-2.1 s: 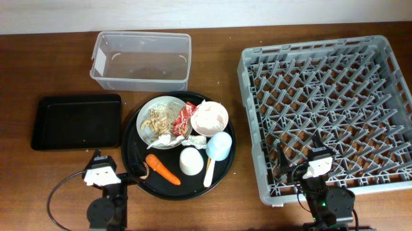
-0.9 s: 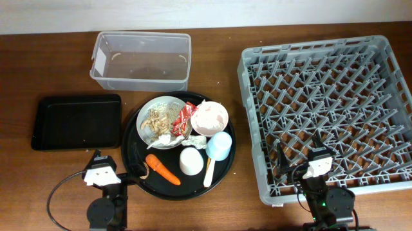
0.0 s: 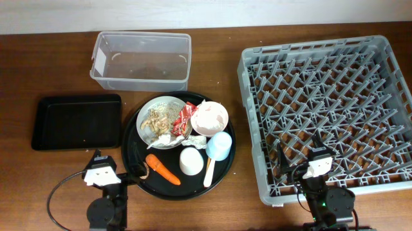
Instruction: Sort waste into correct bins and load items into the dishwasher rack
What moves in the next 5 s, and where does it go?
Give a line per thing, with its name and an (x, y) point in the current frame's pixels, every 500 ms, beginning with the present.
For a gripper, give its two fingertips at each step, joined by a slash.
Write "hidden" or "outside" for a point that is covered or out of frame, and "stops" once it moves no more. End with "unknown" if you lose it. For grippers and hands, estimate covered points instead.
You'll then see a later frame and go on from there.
light blue cup: (219, 146) (219, 146) (219, 146) (244, 145) (307, 141) (370, 138) (388, 141) (381, 146) stops
white cup: (191, 161) (191, 161) (191, 161) (191, 161) (191, 161) (191, 161) (191, 161) (191, 161) (191, 161) (191, 161) (196, 152)
robot's left gripper: (100, 149)/(133, 144) (103, 147)/(139, 146) (111, 149)/(145, 146) (111, 150)/(145, 147) (111, 150)/(145, 146) (111, 150)/(145, 146) (111, 150)/(145, 146) (111, 150)/(145, 146) (102, 159)/(136, 152) (83, 176)/(113, 158) (83, 176)/(114, 159)
robot's right gripper: (279, 144)/(312, 136) (280, 148)/(313, 140) (266, 145)/(294, 142) (212, 149)/(238, 136) (216, 146)/(229, 141) (359, 108)/(375, 118) (397, 133)/(409, 146) (373, 126)/(396, 152) (226, 141)/(254, 129) (179, 168)/(204, 150) (184, 163)/(199, 153)

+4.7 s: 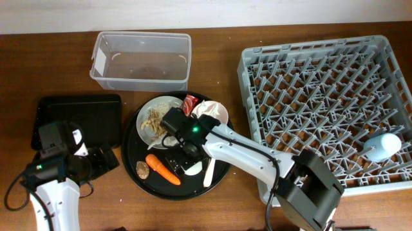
white cup: (191, 161) (200, 146) (292, 131) (384, 116) (380, 116) (376, 116) (373, 117) hidden hidden (373, 118) (372, 120)
robot's left gripper: (83, 176)/(114, 159) (83, 176)/(114, 159) (83, 176)/(113, 158) (83, 176)/(113, 158) (83, 176)/(113, 158) (83, 176)/(113, 158) (83, 176)/(113, 158) (97, 161)/(127, 147) (143, 117)/(173, 116) (149, 120)/(179, 119) (149, 119)/(179, 119)
robot's right gripper: (177, 167)/(202, 150) (193, 142)/(210, 134) (367, 91)/(384, 101) (384, 102)/(400, 115) (382, 102)/(399, 115) (385, 93)/(401, 106) (370, 100)/(390, 115) (284, 113)/(311, 118) (309, 151)/(336, 161) (299, 165)/(306, 168) (295, 157)/(307, 163)

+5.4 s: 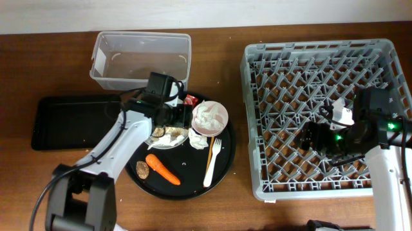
red wrapper: (187, 112) (183, 109) (178, 71) (175, 68) (174, 68) (174, 68) (174, 68) (174, 68) hidden (174, 68) (174, 68)
crumpled white napkin: (164, 141) (164, 141) (164, 141) (164, 141) (164, 107) (164, 51) hidden (154, 71) (154, 71) hidden (154, 71)
large crumpled white napkin: (208, 116) (208, 116) (208, 116) (208, 116) (208, 116) (208, 116) (208, 116) (208, 116) (202, 87) hidden (118, 62)
robot's left gripper: (168, 114)/(191, 116) (180, 115)/(180, 115) (152, 60)/(154, 60) (138, 121)/(170, 121) (160, 142)/(160, 142) (154, 56)/(154, 56) (174, 90)/(202, 93) (201, 118)/(219, 122) (202, 91)/(202, 91) (143, 67)/(170, 66) (176, 141)/(201, 144)

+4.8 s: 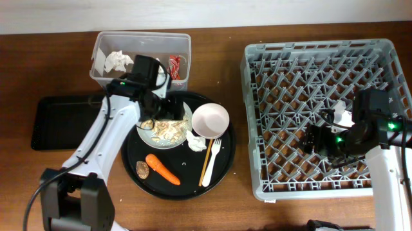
pink bowl: (210, 121) (210, 121) (210, 121) (210, 121) (210, 121) (210, 121) (210, 121) (210, 121) (210, 121) (210, 121) (219, 108)
small crumpled white napkin: (196, 142) hidden hidden hidden hidden hidden (163, 64) (164, 83) stops
robot's left gripper: (156, 109)/(183, 108) (185, 146)/(208, 151) (191, 145)/(212, 150) (198, 149)/(198, 149) (165, 72)/(165, 72) (143, 67)/(171, 64) (156, 53)/(160, 53) (140, 57)/(171, 62) (132, 153)/(165, 149) (108, 164)/(138, 146) (108, 164)/(138, 146)
robot's right gripper: (299, 145)/(327, 155) (299, 146)/(327, 155) (299, 146)/(327, 155) (299, 146)/(327, 156) (299, 146)/(327, 156) (299, 146)/(327, 156) (299, 146)/(327, 156) (300, 146)/(328, 155) (281, 151)/(313, 156) (218, 123)/(239, 119) (227, 122)/(227, 122)

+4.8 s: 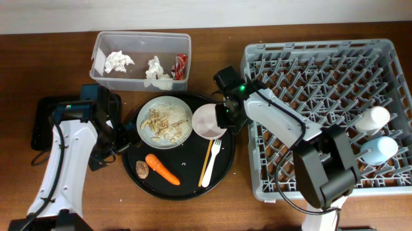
pink bowl: (210, 121) (231, 89) (319, 77) (361, 70) (339, 76) (329, 85) stops
grey plate: (164, 123) (164, 123) (164, 123) (164, 123) (164, 123) (164, 123) (164, 124) (163, 125) (157, 129) (149, 136) (145, 133)
rice and food scraps: (164, 122) (164, 122) (164, 122) (164, 122) (164, 122) (163, 122) (163, 123) (162, 124) (157, 129) (149, 136) (145, 133)
orange carrot: (162, 169) (162, 169) (162, 169) (162, 169) (162, 169) (163, 170) (163, 171) (164, 171) (172, 170) (184, 168) (185, 168)
brown food lump: (142, 170) (142, 170) (142, 170) (142, 170) (142, 170) (143, 171) (143, 172) (144, 173) (154, 178) (168, 183) (170, 183)
white plastic fork: (211, 162) (211, 162) (211, 162) (211, 162) (211, 162) (211, 162) (212, 162) (213, 161) (213, 150) (212, 131) (211, 129)
wooden chopstick: (209, 151) (207, 151) (207, 151) (207, 151) (207, 151) (207, 151) (208, 150) (208, 150) (205, 141) (200, 126) (198, 124)
robot's left gripper: (108, 164)/(138, 146) (108, 164)/(138, 145) (108, 162)/(138, 144) (108, 161)/(138, 143) (109, 159)/(138, 141) (110, 152)/(139, 135) (147, 141)/(176, 143) (167, 147)/(182, 153) (176, 148)/(178, 149) (176, 142)/(179, 143) (171, 148)/(171, 148)
robot's right gripper: (222, 123)/(232, 122) (252, 88)/(253, 88) (393, 69)/(393, 69) (365, 77)/(365, 77) (320, 98)/(334, 100) (308, 88)/(344, 99) (296, 120)/(329, 132) stops

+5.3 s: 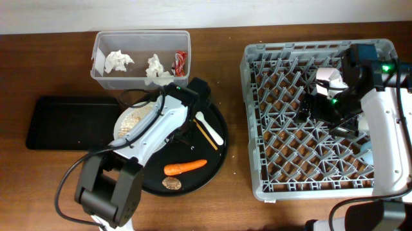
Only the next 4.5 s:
grey plate: (142, 128) (114, 114) (95, 109) (89, 104) (87, 95) (99, 93) (144, 112) (178, 136) stops
rice and food scraps: (142, 128) (113, 115) (93, 114) (83, 120) (82, 124) (82, 124) (82, 124) (82, 124) hidden hidden
robot's left gripper: (171, 137)/(171, 137) (143, 115)/(143, 115) (125, 103)/(125, 103) (101, 93)/(101, 93) (85, 85)/(85, 85) (78, 78)/(78, 78) (171, 114)/(171, 114) (191, 138)/(203, 142) (103, 139)/(128, 129) (102, 139)/(128, 129)
robot's right gripper: (295, 121)/(328, 133) (295, 122)/(328, 134) (295, 122)/(328, 134) (295, 123)/(329, 135) (295, 123)/(329, 135) (295, 123)/(329, 136) (296, 124)/(329, 136) (296, 125)/(330, 136) (225, 135)/(254, 125) (197, 141)/(211, 137)

